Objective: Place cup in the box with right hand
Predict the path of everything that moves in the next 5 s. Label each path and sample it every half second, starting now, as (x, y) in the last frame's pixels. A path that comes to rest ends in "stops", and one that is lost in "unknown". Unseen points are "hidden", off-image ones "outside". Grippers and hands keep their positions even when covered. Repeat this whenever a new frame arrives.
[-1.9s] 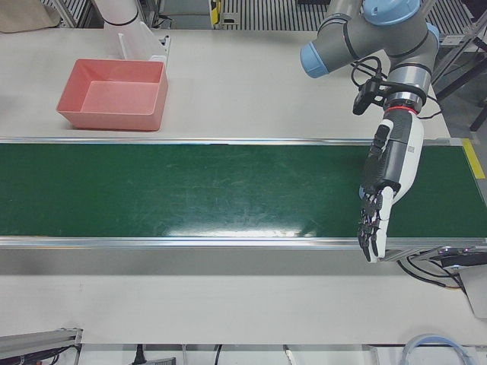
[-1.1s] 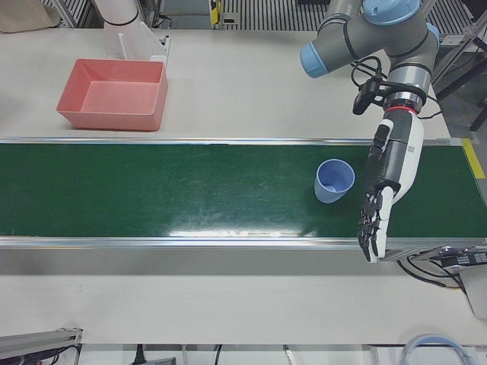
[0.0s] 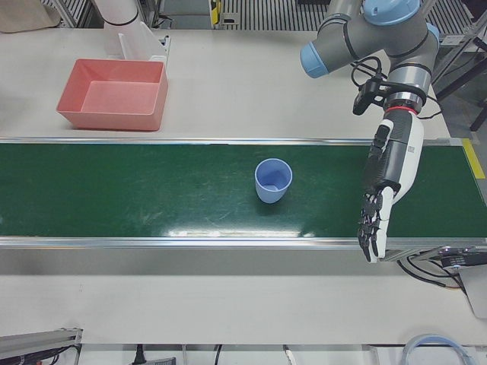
blue plastic cup: (273, 180) (243, 180) (213, 180) (184, 179) (156, 179) (125, 179) (95, 179) (65, 179) (36, 179) (15, 179) (0, 179)

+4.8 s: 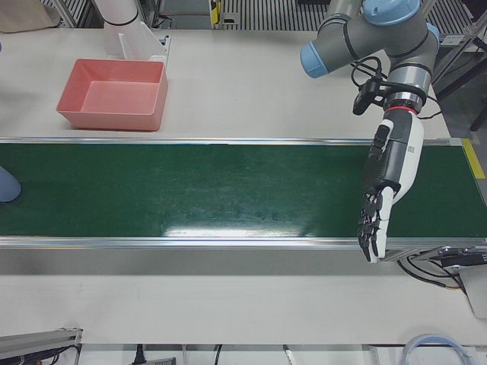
blue plastic cup: (0, 179) hidden hidden hidden hidden hidden (32, 60) (76, 78) (119, 95) (144, 104) (147, 103)

